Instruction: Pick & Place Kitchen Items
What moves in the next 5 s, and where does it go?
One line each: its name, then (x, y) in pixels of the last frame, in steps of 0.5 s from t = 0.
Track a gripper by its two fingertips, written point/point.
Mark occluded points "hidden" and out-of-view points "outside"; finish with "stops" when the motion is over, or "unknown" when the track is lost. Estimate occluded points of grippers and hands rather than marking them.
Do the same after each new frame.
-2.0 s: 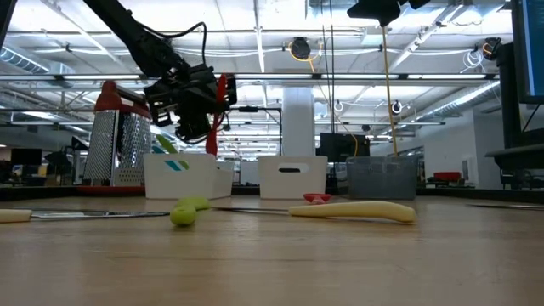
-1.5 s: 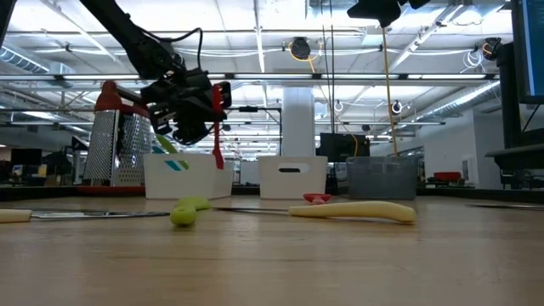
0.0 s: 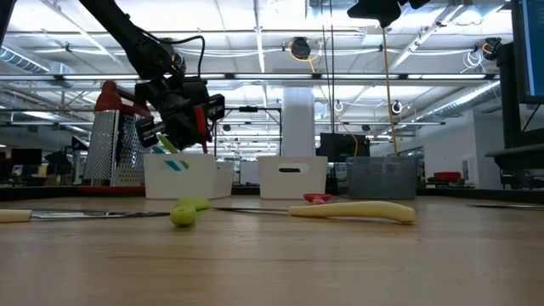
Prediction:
red silicone spatula: (204, 148) (203, 153) (204, 156) (205, 157) (206, 157) (203, 160) (205, 146) (196, 156) stops
white plastic bin: (189, 176) (190, 176) (191, 176) (194, 176) (196, 176) stops
robot's left gripper: (206, 142)/(210, 140) (206, 143)/(210, 141) (204, 162)/(208, 160) (206, 153)/(210, 151) (207, 153)/(210, 151) (201, 162)/(219, 150) (200, 139)/(226, 117) (201, 82)/(219, 52) (186, 45)/(199, 4) (178, 47)/(186, 3) (144, 55)/(141, 5)
robot's right gripper: outside/(349, 13) outside/(349, 13) outside/(349, 13) outside/(349, 13) outside/(349, 13) outside/(349, 13) outside/(349, 13) (358, 0)/(349, 14) (371, 33)/(364, 46) (375, 39)/(369, 54) (355, 70)/(356, 84)

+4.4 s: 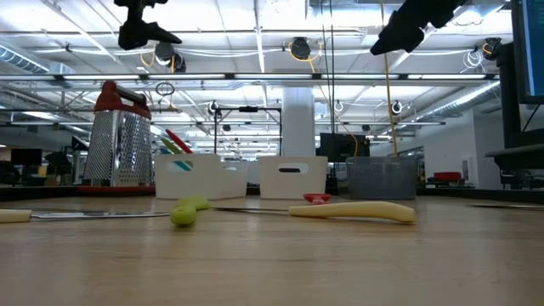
red silicone spoon: (317, 199) (317, 199) (317, 199) (317, 199) (317, 199) (317, 199) (317, 199) (317, 199) (317, 199) (299, 201) (296, 202)
robot's left gripper: (182, 43)/(192, 0) (151, 54)/(149, 4) (123, 44)/outside (104, 38)/outside (95, 42)/outside (93, 45)/outside (94, 46)/(66, 0) (92, 50)/(64, 6) (92, 50)/(64, 6) (95, 45)/outside (95, 45)/outside
robot's right gripper: (378, 38)/(372, 52) (357, 63)/(356, 77) (359, 38)/(360, 58) (330, 15)/(334, 39) (300, 49)/(309, 67) (294, 103)/(310, 117) (301, 147)/(321, 155) (303, 167)/(326, 175) (305, 187)/(328, 196) (295, 221)/(319, 229) (332, 242)/(347, 243)

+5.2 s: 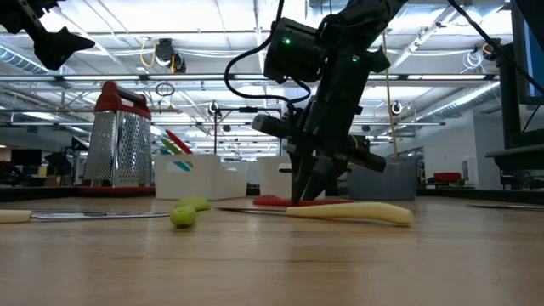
red silicone spoon: (302, 201) (315, 202) (332, 202) stops
robot's right gripper: (350, 243)/(356, 242) (362, 232)/(363, 232) (354, 219)/(357, 219) (343, 179)/(359, 182) (331, 172)/(357, 181) (324, 167)/(347, 177) (306, 156)/(325, 169) (330, 143)/(346, 153) (343, 193)/(360, 195) (344, 222)/(362, 220) (351, 225)/(370, 221)

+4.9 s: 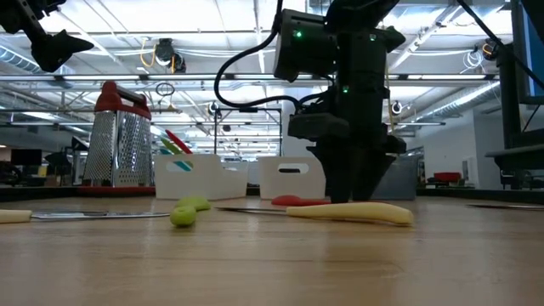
red silicone spoon: (334, 202) (333, 202) (333, 202) (334, 193) (336, 183) (292, 77) (309, 36) (333, 67) (357, 98) (372, 124) (377, 137)
robot's left gripper: (93, 47)/outside (93, 46)/outside (94, 46)/outside (94, 46)/outside (94, 46)/outside (94, 46)/outside (94, 45)/outside (102, 41)/outside (111, 31)/outside stops
robot's right gripper: (344, 223)/(363, 220) (399, 246)/(405, 244) (392, 238)/(396, 237) (369, 210)/(374, 210) (353, 185)/(358, 186) (301, 69)/(305, 76) (311, 27)/(312, 33) (362, 44)/(361, 48) (357, 80)/(356, 83) (368, 110)/(367, 113) (373, 123)/(373, 125)

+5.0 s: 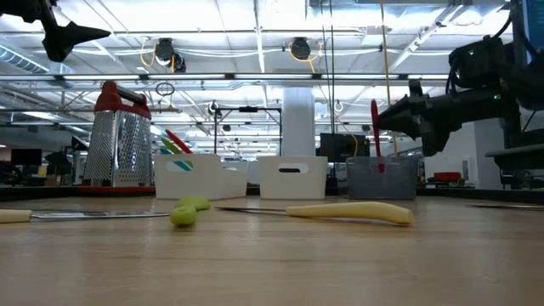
red silicone spoon: (377, 137) (387, 148) (381, 150) (378, 152) (372, 164) stops
robot's left gripper: (112, 34)/outside (112, 34)/outside (112, 35)/outside (111, 33)/outside (110, 32)/outside (111, 31)/outside (108, 30)/outside (102, 36)/outside (95, 52)/(71, 9) stops
robot's right gripper: (373, 123)/(373, 125) (373, 125)/(373, 134) (372, 103)/(370, 115) (369, 95)/(366, 107) (364, 78)/(362, 93) (369, 25)/(361, 48) outside outside outside outside/(231, 27) outside/(224, 3)

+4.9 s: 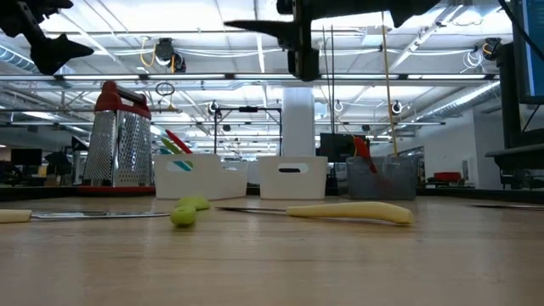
lime green spatula: (188, 211) (188, 211) (188, 211) (188, 211) (188, 211) (188, 211) (188, 211) (188, 211) (181, 211) (177, 212) (176, 212)
robot's left gripper: (93, 53)/(71, 8) (87, 48)/(54, 0) (76, 40)/outside (75, 40)/outside (75, 40)/outside (75, 40)/outside (75, 40)/outside (75, 40)/outside (76, 40)/outside (77, 39)/outside (95, 2)/outside
robot's right gripper: outside/(226, 14) outside/(243, 1) (187, 78)/(217, 102) (188, 156)/(225, 174) (155, 132)/(189, 156) (126, 119)/(161, 151) (138, 143)/(175, 174) (161, 162)/(197, 188) (168, 183)/(198, 202) (176, 208)/(207, 225) (173, 114)/(188, 128)

